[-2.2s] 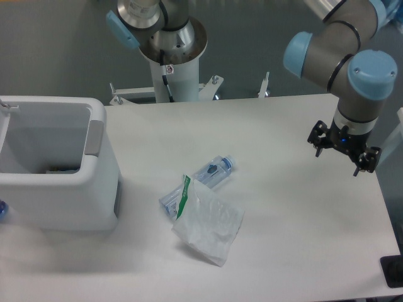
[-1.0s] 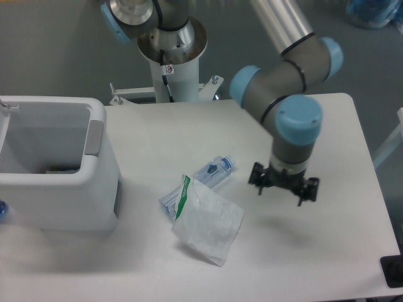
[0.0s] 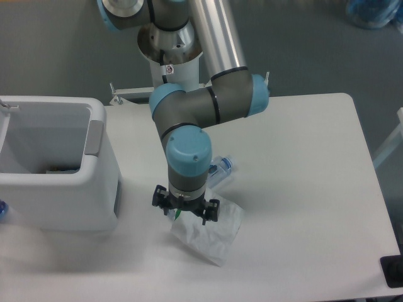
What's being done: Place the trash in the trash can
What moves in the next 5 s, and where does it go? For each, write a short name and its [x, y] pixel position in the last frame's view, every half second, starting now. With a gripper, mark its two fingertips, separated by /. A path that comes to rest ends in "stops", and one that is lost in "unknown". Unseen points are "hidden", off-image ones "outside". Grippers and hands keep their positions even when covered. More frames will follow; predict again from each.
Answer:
white plastic bag with green strip: [207, 221] [207, 221] [213, 232] [215, 243] [207, 249] [195, 247] [117, 211] [63, 170] [31, 142] [40, 149] [42, 157]
gripper: [204, 223]/[169, 214] [191, 218]/[168, 212] [187, 218]/[187, 218] [203, 215]/[203, 215] [206, 220]/[206, 220] [186, 197]/[186, 197] [114, 151]/[114, 151] [54, 110]/[54, 110] [28, 91]/[28, 91] [41, 107]/[41, 107] [40, 115]/[40, 115]

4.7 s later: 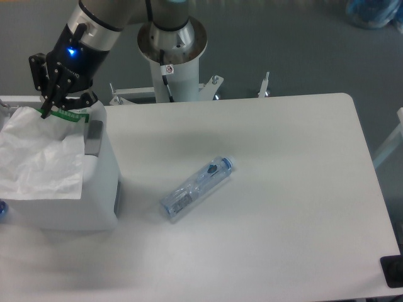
white plastic bag with green strip: [42, 155] [42, 159] [42, 160] [40, 157] [54, 176] [57, 181] stops
gripper: [44, 117]/[44, 117] [45, 125]/[45, 125] [58, 137]/[34, 119] [68, 137]/[29, 108] [78, 133]/[39, 106] [138, 131]/[92, 109] [226, 164]/[183, 147] [235, 199]/[201, 180] [224, 207]/[194, 188] [204, 206]/[177, 185] [194, 211]/[167, 190]

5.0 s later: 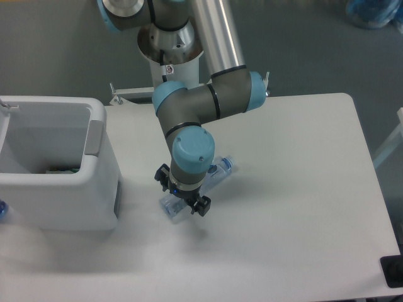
clear plastic bottle: [196, 188] [196, 188] [199, 195] [202, 202] [205, 209] [175, 190] [120, 153] [59, 111] [47, 118] [34, 125] [27, 131]
gripper: [194, 211]/[167, 190] [187, 218]/[160, 199] [182, 219]/[165, 207] [184, 225]/[167, 213] [197, 242]/[172, 230] [169, 218]/[135, 196] [110, 163]/[76, 131] [36, 116]/[6, 78] outside outside outside

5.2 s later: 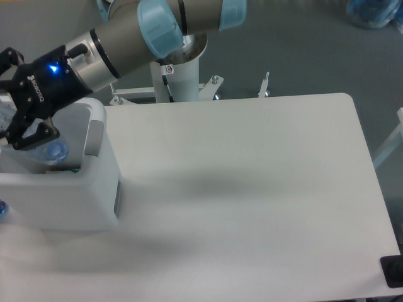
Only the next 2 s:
clear plastic bottle: [28, 133] [66, 157] [66, 174] stops
gripper: outside outside [30, 149]/[2, 99] [191, 158]/[148, 120] [290, 186]/[248, 166]

